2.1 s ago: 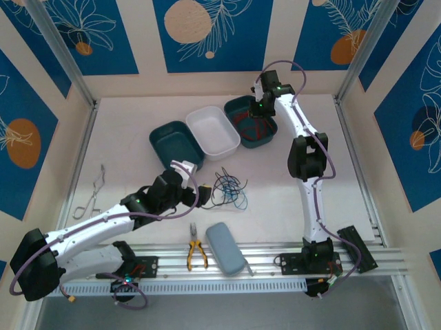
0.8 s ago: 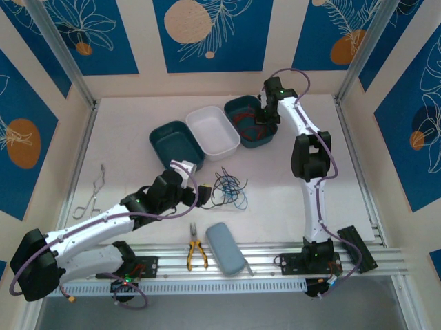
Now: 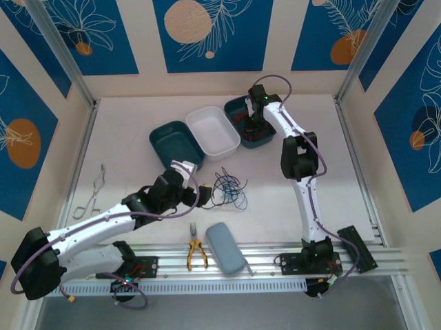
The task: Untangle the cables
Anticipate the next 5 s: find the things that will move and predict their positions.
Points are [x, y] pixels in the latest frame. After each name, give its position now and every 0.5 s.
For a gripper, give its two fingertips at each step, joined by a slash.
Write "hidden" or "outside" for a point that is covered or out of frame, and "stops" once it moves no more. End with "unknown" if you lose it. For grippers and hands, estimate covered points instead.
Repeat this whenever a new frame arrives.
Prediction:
black cable: [229, 185] [229, 185] [229, 185] [229, 185] [229, 185] [230, 184] [231, 179] [232, 174] [232, 168] [233, 161] [234, 150]
robot's left gripper: [185, 178]/[207, 187] [186, 177]/[208, 186] [186, 177]/[208, 185] [198, 163]/[218, 167] [211, 168]/[224, 170] [219, 170]/[224, 171] [227, 166]/[227, 166] [230, 159]/[230, 159] [230, 153]/[230, 153] [219, 141]/[219, 141] [212, 121]/[212, 121]
robot's right gripper: [251, 131]/[252, 131] [252, 113]/[260, 112] [254, 123]/[264, 122] [260, 148]/[270, 149] [250, 164]/[262, 166] [244, 166]/[255, 167] [246, 169]/[255, 171] [247, 170]/[255, 172] [245, 169]/[253, 172] [248, 167]/[257, 169] [252, 161]/[267, 165]

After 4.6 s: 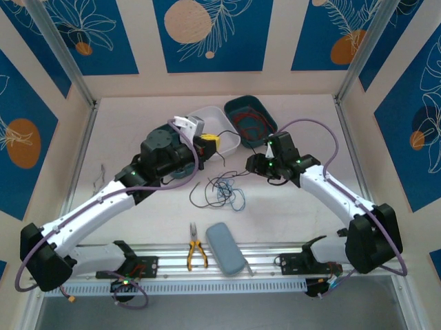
black cable: [233, 159] [235, 147] [230, 132] [215, 113] [221, 85] [225, 73] [217, 74] [211, 96] [212, 118] [215, 129] [216, 135]
robot's left gripper: [217, 138]/[218, 138] [210, 117]/[211, 117] [207, 92]/[207, 92] [209, 59]/[209, 59] [201, 36]/[201, 36] [201, 40]/[201, 40] [202, 39]/[202, 39] [198, 57]/[198, 57] [206, 87]/[206, 87] [213, 113]/[213, 113] [206, 117]/[207, 117]
robot's right gripper: [250, 166]/[259, 168] [252, 161]/[268, 164] [250, 157]/[269, 158] [246, 168]/[261, 161] [243, 168]/[259, 161] [231, 171]/[246, 167] [252, 167]/[274, 170] [261, 167]/[283, 171] [263, 167]/[285, 171] [264, 169]/[286, 173] [264, 170]/[287, 174]

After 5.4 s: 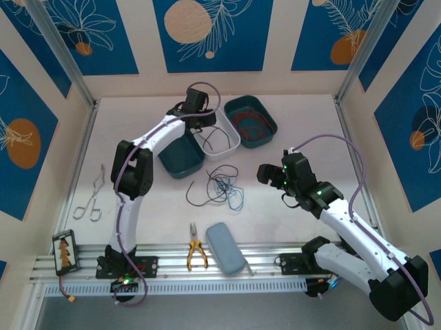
black cable: [223, 181] [223, 181] [223, 181] [223, 181] [223, 181] [222, 180] [221, 180] [223, 179] [226, 176] [230, 172] [238, 162]
blue cable: [229, 193] [229, 193] [229, 193] [229, 193] [229, 193] [230, 193] [230, 192] [231, 192] [234, 191] [236, 190] [240, 188]
robot's left gripper: [202, 120]/[211, 118] [189, 114]/[211, 110] [165, 130]/[188, 126] [157, 154]/[180, 154] [157, 166]/[178, 168] [157, 168]/[179, 169] [158, 169]/[179, 170] [158, 169]/[180, 170] [157, 170]/[179, 170] [162, 171]/[183, 173] [170, 169]/[190, 174]
robot's right gripper: [264, 170]/[286, 175] [259, 170]/[277, 175] [239, 170]/[250, 175] [230, 173]/[237, 177] [234, 169]/[240, 173] [231, 169]/[237, 175] [233, 170]/[240, 176] [231, 173]/[237, 178] [234, 168]/[235, 168] [239, 157]/[239, 157] [250, 143]/[250, 143]

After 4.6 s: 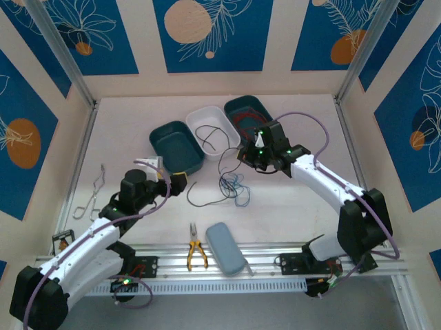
black cable: [230, 171] [240, 159] [249, 148] [257, 137] [256, 133] [231, 118] [214, 107] [212, 116] [216, 128] [217, 135] [217, 139]
black cable: [212, 193] [217, 194] [222, 195] [227, 196] [229, 199] stops
blue cable: [236, 190] [241, 187] [246, 185] [250, 184] [252, 188] stops
robot's left gripper: [162, 171]/[183, 174] [171, 169]/[190, 175] [173, 168]/[192, 174] [172, 167]/[192, 173] [172, 167]/[191, 173] [163, 165]/[184, 169] [155, 169]/[177, 172] [153, 171]/[176, 173] stops
robot's right gripper: [239, 157]/[240, 157] [251, 142]/[251, 142] [263, 128]/[263, 128] [271, 114]/[271, 114] [268, 115]/[268, 115] [244, 103]/[244, 103] [221, 88]/[221, 88] [216, 98]/[216, 97] [220, 112]/[220, 112] [221, 124]/[221, 124] [218, 125]/[223, 123]

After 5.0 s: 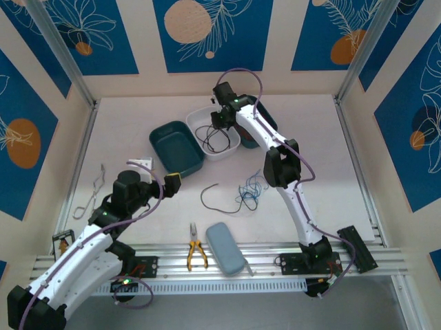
robot's left gripper: [154, 172]/[176, 174] [154, 171]/[177, 174] [155, 172]/[177, 174] [155, 172]/[177, 174] [155, 172]/[177, 174] [155, 172]/[177, 174] [156, 173]/[179, 173] [158, 173]/[180, 173] [159, 173]/[180, 172] [168, 183]/[187, 182] [197, 193]/[213, 202]
robot's right gripper: [218, 124]/[224, 123] [218, 115]/[227, 113] [211, 125]/[219, 123] [216, 133]/[220, 132] [220, 137]/[222, 137] [221, 137]/[226, 136] [238, 168]/[248, 166] [235, 190]/[246, 187] [240, 189]/[241, 189] [239, 179]/[239, 179] [241, 181]/[241, 181]

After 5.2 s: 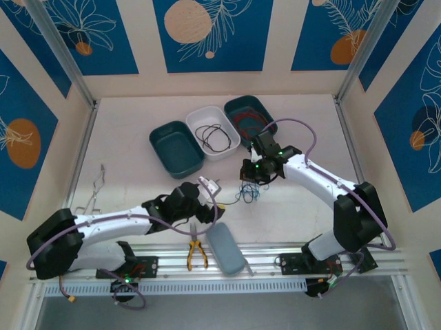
black cable: [227, 192] [227, 192] [228, 191] [230, 184] [231, 181] [231, 180] [235, 179] [230, 155] [220, 139] [221, 135] [220, 134]
blue cable: [252, 188] [252, 188] [251, 187] [248, 184] [247, 189] [245, 190] [250, 194] [258, 201] stops
robot's left gripper: [209, 192]/[222, 206] [224, 195]/[231, 210] [226, 198]/[226, 198] [226, 191]/[226, 192] [229, 184]/[229, 184] [229, 186]/[229, 186] [227, 181]/[227, 181] [214, 167]/[214, 167] [199, 139]/[199, 139] [199, 117]/[200, 117] [198, 114]/[198, 114]
robot's right gripper: [243, 178]/[243, 178] [243, 177]/[243, 178] [244, 176]/[244, 176] [245, 173]/[252, 175] [248, 175]/[256, 177] [240, 177]/[250, 180] [246, 186]/[255, 189] [257, 190]/[267, 194] [259, 191]/[268, 196] [259, 184]/[269, 188] [262, 182]/[273, 186]

